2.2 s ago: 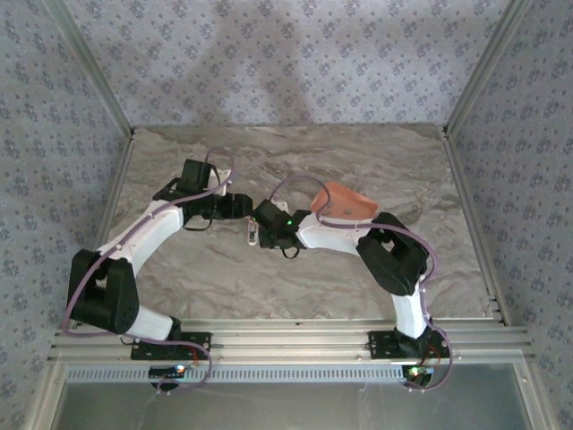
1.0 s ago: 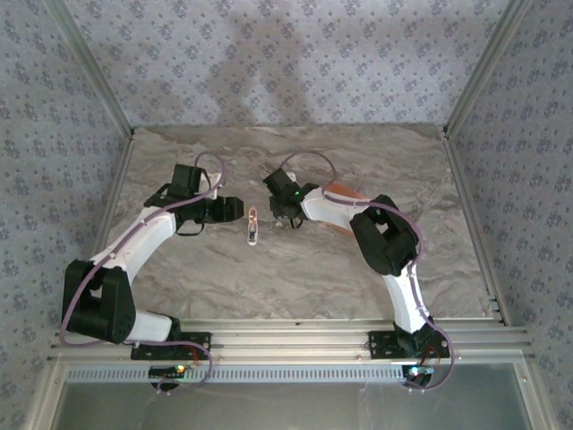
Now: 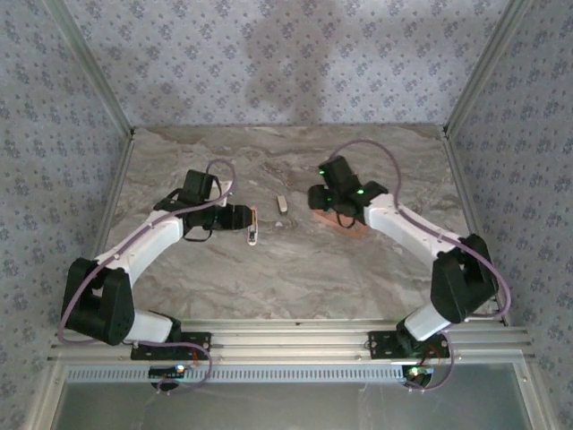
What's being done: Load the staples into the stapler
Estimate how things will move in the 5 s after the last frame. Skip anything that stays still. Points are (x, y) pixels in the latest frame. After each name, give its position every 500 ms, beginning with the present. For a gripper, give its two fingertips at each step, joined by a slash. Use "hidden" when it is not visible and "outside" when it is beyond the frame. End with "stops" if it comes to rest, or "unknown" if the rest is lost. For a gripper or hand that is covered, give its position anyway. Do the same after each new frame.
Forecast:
salmon plastic tray: (344, 210) (344, 210) (344, 210) (344, 210) (343, 212) (343, 218) (342, 220) (341, 223) (340, 226) stops
robot's left gripper: (237, 221)/(252, 219) (242, 229)/(257, 226) (236, 226)/(252, 221) (234, 226)/(251, 221) (232, 224)/(249, 220) (223, 219)/(240, 213) (218, 221)/(235, 214) (216, 223)/(234, 216) (218, 220)/(236, 214) (224, 214)/(241, 209) (227, 214)/(244, 208)
robot's right gripper: (315, 197)/(331, 197) (356, 210)/(372, 213) (360, 212)/(372, 214) (344, 217)/(354, 216) (336, 232)/(345, 232) (332, 225)/(349, 222) (325, 238)/(337, 235) (326, 243)/(334, 242) (322, 242)/(327, 242) (313, 240)/(324, 241) (333, 218)/(344, 220)

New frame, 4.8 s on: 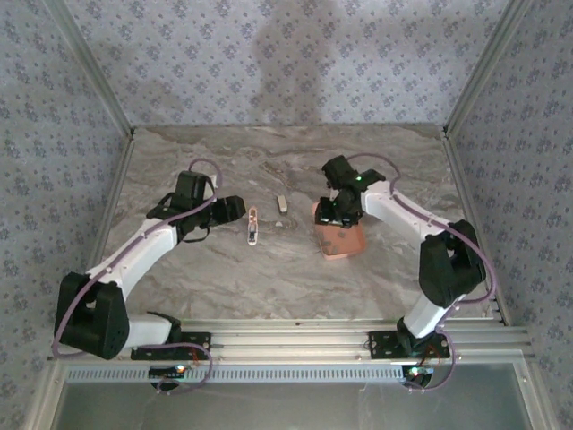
metal staple strip: hidden (324, 220) (324, 220) hidden hidden hidden hidden hidden (291, 254) stops
robot's left gripper: (225, 213)/(243, 208) (228, 213)/(245, 207) (226, 211)/(243, 205) (226, 208)/(243, 202) (226, 207)/(243, 201) (223, 210)/(240, 204) (224, 232)/(241, 224) (222, 238)/(238, 231) stops
robot's right gripper: (321, 223)/(333, 225) (331, 220)/(341, 218) (322, 217)/(331, 212) (321, 223)/(328, 219) (324, 221)/(329, 218) (328, 211)/(332, 209) (300, 224)/(305, 223) (293, 248)/(298, 247) (287, 252)/(298, 251) (287, 243)/(299, 243) (287, 252)/(296, 252)

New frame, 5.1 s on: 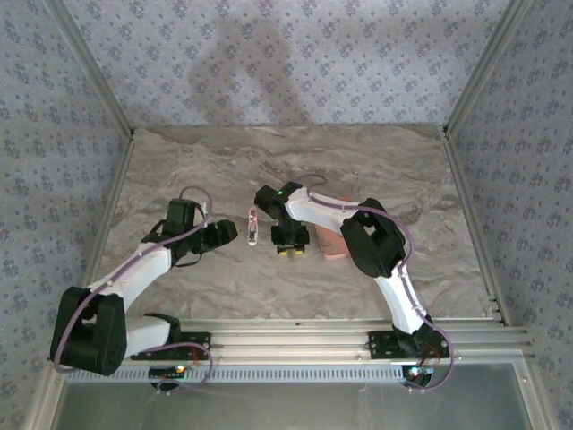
small pink stapler: (252, 226) (252, 226) (252, 226) (252, 226) (252, 226) (252, 226) (252, 226) (272, 239) (281, 245) stops
robot's left gripper: (219, 239)/(236, 232) (220, 240)/(236, 232) (220, 239)/(236, 231) (231, 235)/(249, 233) (241, 232)/(256, 233) (245, 232)/(257, 234) (248, 234)/(256, 235) (263, 248)/(271, 248) (273, 253)/(287, 254) (269, 241)/(288, 241) (271, 250)/(287, 248)
robot's right gripper: (288, 252)/(296, 252) (288, 251)/(295, 251) (292, 250)/(296, 250) (300, 230)/(304, 231) (318, 234)/(322, 234) (323, 235)/(327, 236) (327, 236)/(331, 236) (331, 237)/(336, 237) (336, 239)/(340, 239) (333, 241)/(338, 241) (330, 243)/(335, 244)

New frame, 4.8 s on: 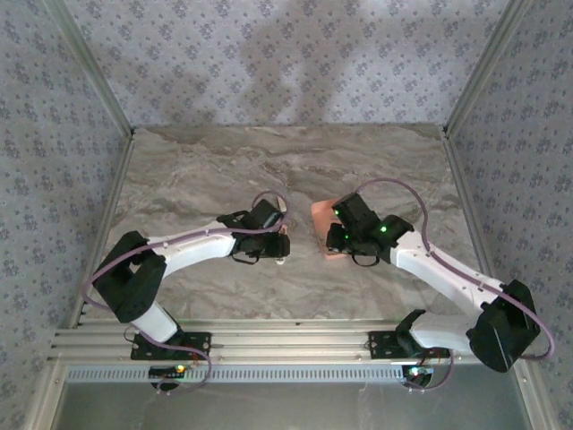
robot's left gripper: (267, 250)/(284, 249) (272, 253)/(288, 252) (276, 255)/(291, 254) (268, 253)/(285, 252) (227, 249)/(248, 242) (223, 246)/(247, 238) stops
robot's right gripper: (332, 241)/(336, 242) (329, 241)/(333, 242) (328, 241)/(332, 242) (316, 244)/(321, 245) (288, 251)/(292, 250) (279, 246)/(284, 246) (275, 238)/(280, 238) (278, 240)/(282, 240) (281, 246)/(285, 246) stops

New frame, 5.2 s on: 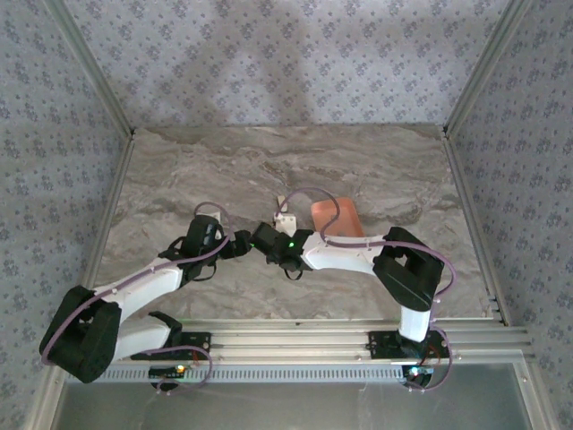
robot's left gripper: (222, 244)/(248, 238) (222, 243)/(248, 237) (222, 243)/(248, 237) (222, 243)/(248, 237) (223, 243)/(248, 237) (223, 243)/(249, 237) (224, 243)/(249, 237) (225, 244)/(251, 238) (226, 244)/(251, 238) (233, 238)/(257, 235) (249, 227)/(269, 225)
robot's right gripper: (279, 247)/(283, 248) (280, 249)/(284, 249) (282, 251)/(285, 251) (279, 250)/(286, 250) (279, 245)/(289, 245) (280, 247)/(289, 248) (284, 250)/(291, 251) (284, 251)/(290, 252) (284, 251)/(290, 252) (283, 249)/(293, 250) (287, 262)/(296, 264)

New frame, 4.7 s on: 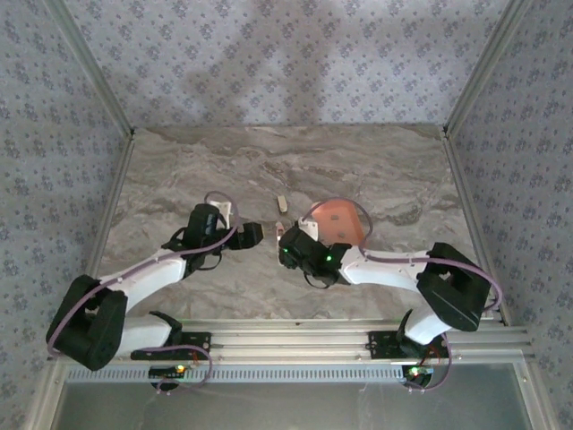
robot's left gripper: (238, 232)/(261, 230) (255, 225)/(273, 224) (273, 218)/(287, 219) (284, 220)/(296, 224) (287, 224)/(298, 228) (289, 232)/(296, 236) (288, 241)/(295, 246) (285, 240)/(294, 244) (270, 231)/(282, 233) (253, 235)/(268, 234) (251, 236)/(267, 234)
robot's right gripper: (285, 251)/(295, 252) (288, 265)/(296, 267) (283, 262)/(290, 265) (283, 263)/(289, 266) (283, 263)/(288, 266) (283, 263)/(288, 266) (284, 263)/(289, 266) (287, 262)/(293, 265) (292, 257)/(299, 260) (291, 246)/(299, 249) (284, 247)/(291, 250)

